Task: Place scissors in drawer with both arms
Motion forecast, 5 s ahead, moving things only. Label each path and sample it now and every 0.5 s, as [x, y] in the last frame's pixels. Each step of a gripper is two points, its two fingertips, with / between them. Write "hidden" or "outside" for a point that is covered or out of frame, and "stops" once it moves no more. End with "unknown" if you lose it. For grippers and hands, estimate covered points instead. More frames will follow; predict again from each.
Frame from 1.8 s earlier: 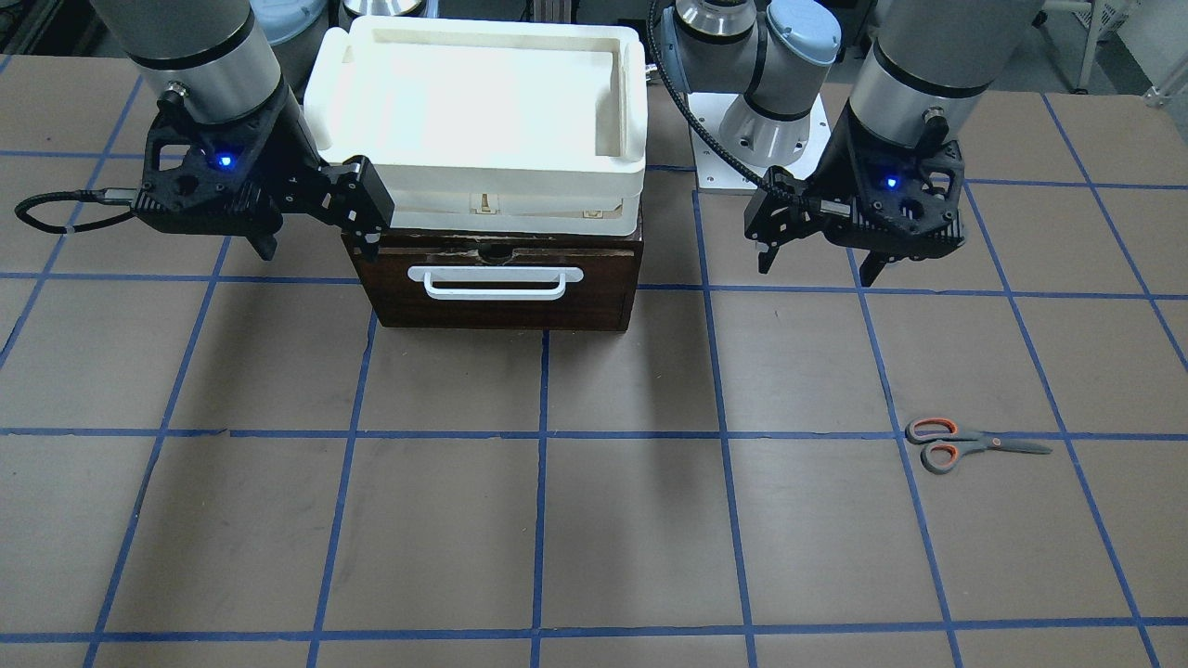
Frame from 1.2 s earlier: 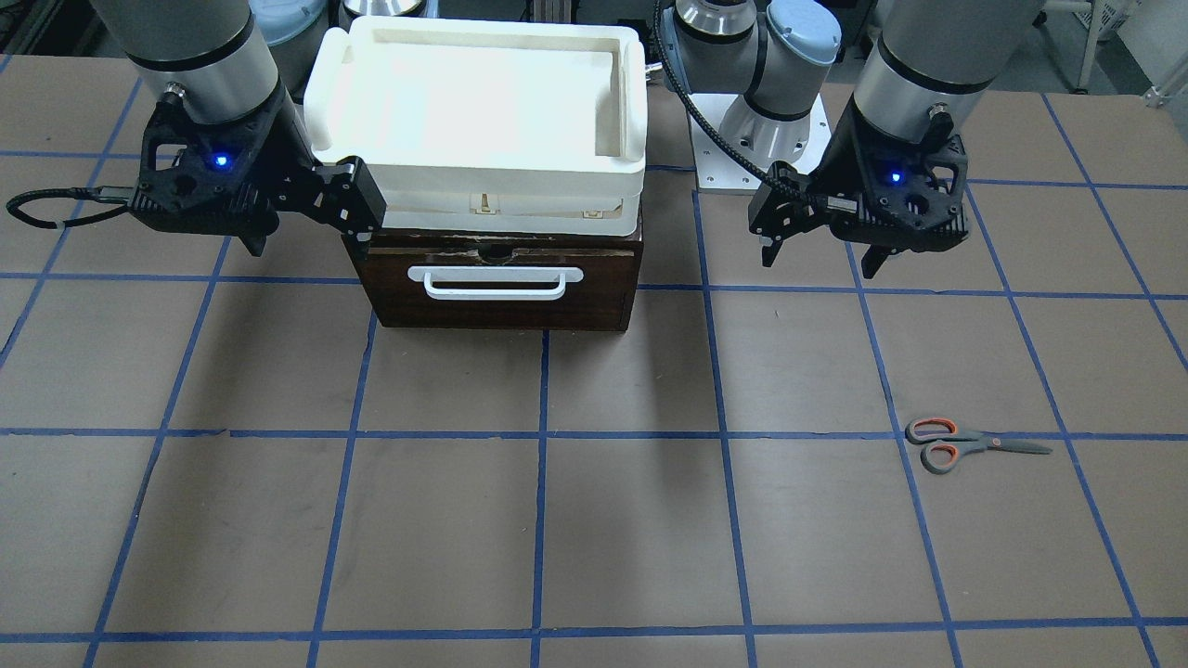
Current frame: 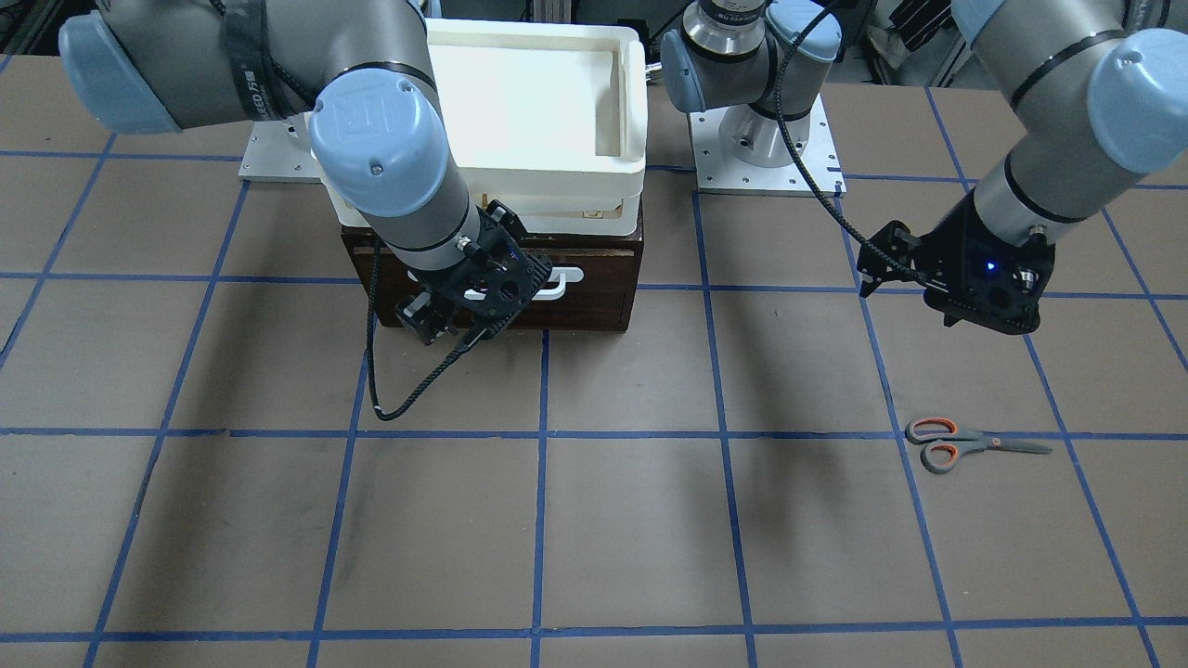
robot's left gripper: [939, 319]/[863, 293] [986, 363]/[920, 322] [1019, 417]/[976, 357] [1028, 456]/[999, 396] [998, 464]/[981, 410] [983, 464]/[973, 413] [976, 463]/[969, 420] [974, 453]/[971, 434] [984, 454]/[981, 435] [1000, 452]/[997, 433] [995, 452]/[993, 432]
robot's right gripper: [498, 264]/[443, 319] [486, 275]/[466, 347] [478, 277]/[472, 346] [472, 266]/[470, 331] [467, 265]/[467, 328] [464, 267]/[464, 328] [465, 271]/[466, 331] [466, 279]/[467, 337] [466, 301]/[468, 339] [458, 317]/[460, 349] [456, 338]/[459, 367]

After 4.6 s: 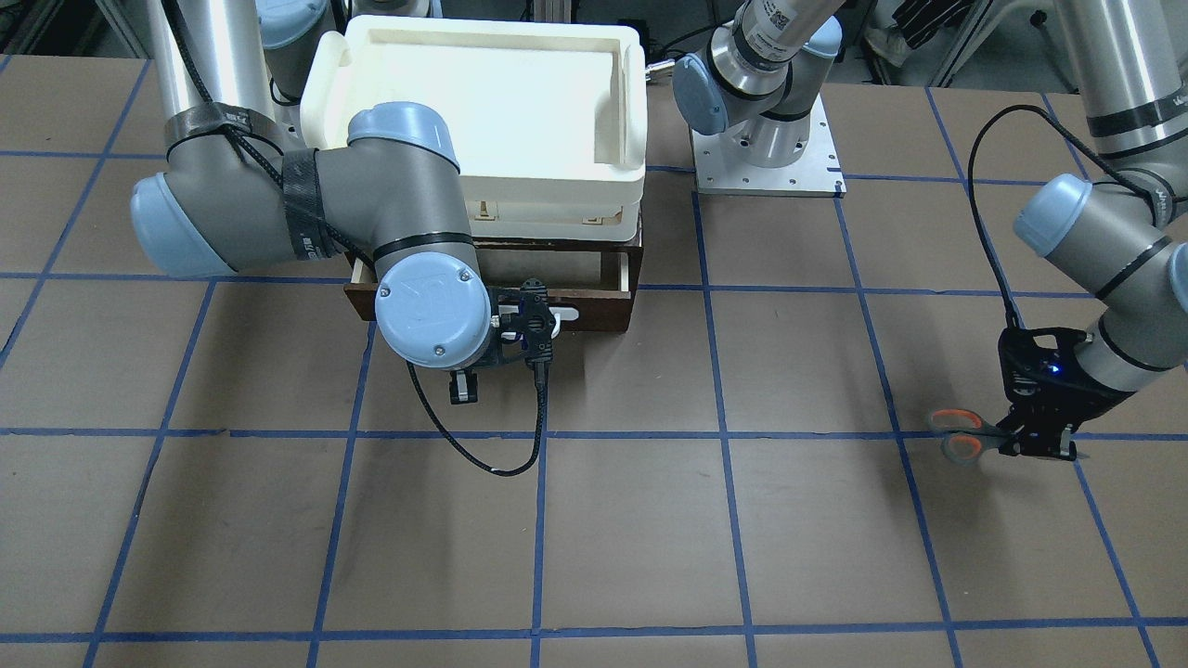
orange-handled scissors: [991, 436] [987, 432] [982, 427] [981, 424] [983, 423] [983, 420] [981, 417] [980, 414] [980, 414] [969, 408] [953, 399]
wooden drawer with white handle: [494, 289] [493, 295] [492, 301] [491, 309] [489, 318] [488, 323] [488, 328] stops
robot's left gripper: [1000, 452]/[997, 433] [995, 452]/[993, 432] [991, 447]/[990, 427] [989, 443]/[987, 422] [992, 440]/[990, 420] [994, 439]/[992, 419] [994, 434]/[992, 414] [991, 431]/[989, 411] [992, 431]/[990, 411] [985, 430]/[983, 409] [969, 422]/[967, 401]
robot's right gripper: [457, 320]/[459, 352] [457, 342]/[459, 370] [457, 361]/[460, 387] [457, 374]/[460, 399] [454, 392]/[457, 418] [452, 408]/[455, 434] [453, 422]/[456, 448] [452, 428]/[454, 456] [441, 408]/[444, 472] [415, 391]/[415, 473] [353, 310]/[334, 396]

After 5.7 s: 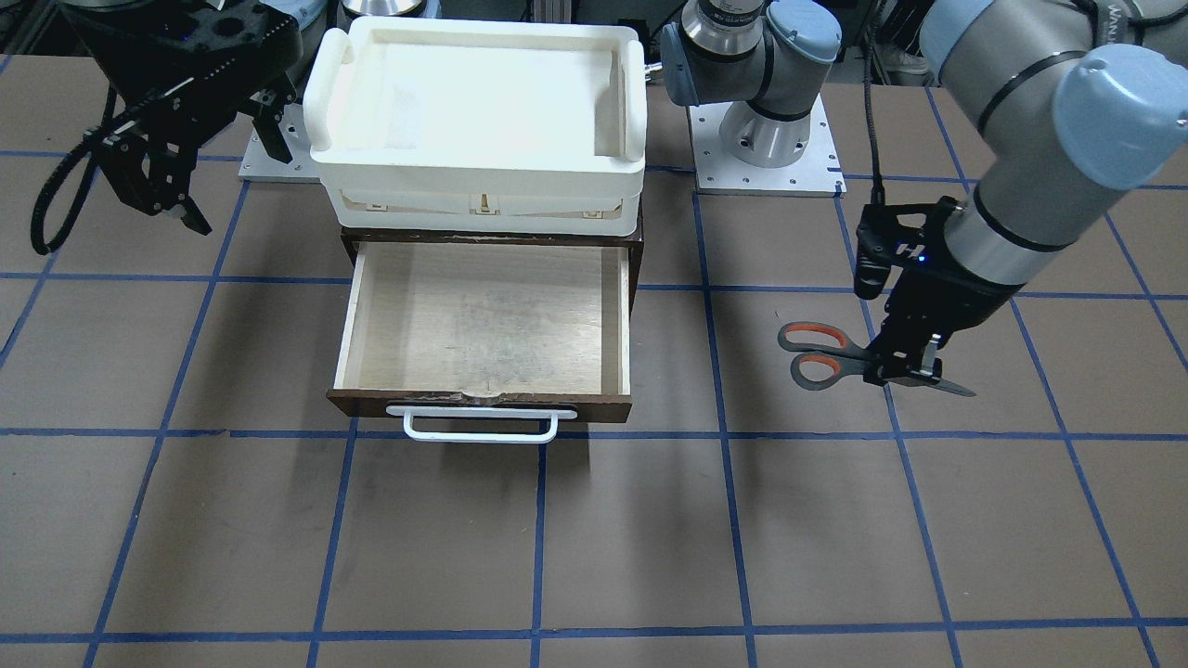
orange-handled scissors: [863, 362] [756, 348] [649, 334] [574, 326] [531, 324] [497, 323] [490, 324] [483, 324] stops
robot's left gripper: [871, 381]/[872, 358] [752, 360]/[753, 338] [647, 339]/[646, 316] [578, 338]/[576, 316] [527, 335]/[526, 313] [508, 331]/[508, 310] [494, 331]/[494, 310] [491, 329]/[491, 309] [490, 332]/[490, 312] [488, 339]/[488, 305] [488, 336]/[488, 296]
robot's right gripper: [280, 163]/[207, 230] [286, 132]/[202, 188] [281, 113]/[173, 145] [281, 112]/[168, 128] stops

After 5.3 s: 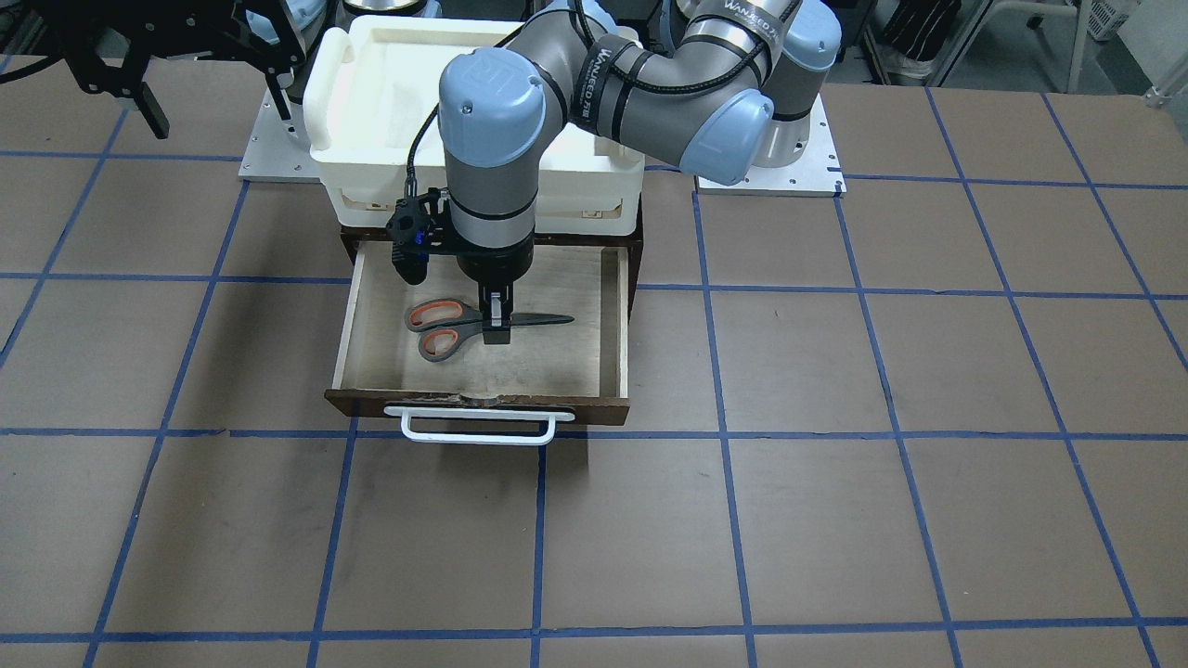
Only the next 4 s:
robot's left gripper: [496, 339]/[495, 298] [545, 343]/[538, 299] [650, 359]/[631, 316] [775, 346]/[724, 294] [813, 298]/[725, 260] [807, 247]/[718, 230] [814, 231]/[728, 225] stops

